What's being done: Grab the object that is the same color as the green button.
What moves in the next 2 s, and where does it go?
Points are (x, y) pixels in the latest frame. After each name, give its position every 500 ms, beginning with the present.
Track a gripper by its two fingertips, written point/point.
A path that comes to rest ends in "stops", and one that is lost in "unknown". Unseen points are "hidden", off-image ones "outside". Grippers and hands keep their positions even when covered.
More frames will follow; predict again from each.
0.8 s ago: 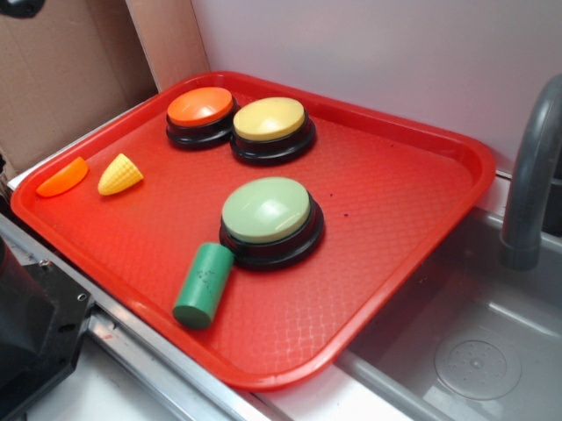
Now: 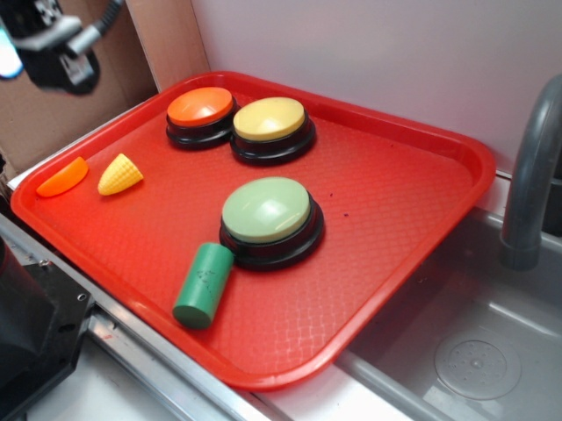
robot's right gripper: (23, 80)/(81, 89) (85, 181)/(154, 183) (145, 249)/(214, 254) (184, 287)/(251, 293) (197, 293)/(248, 298)

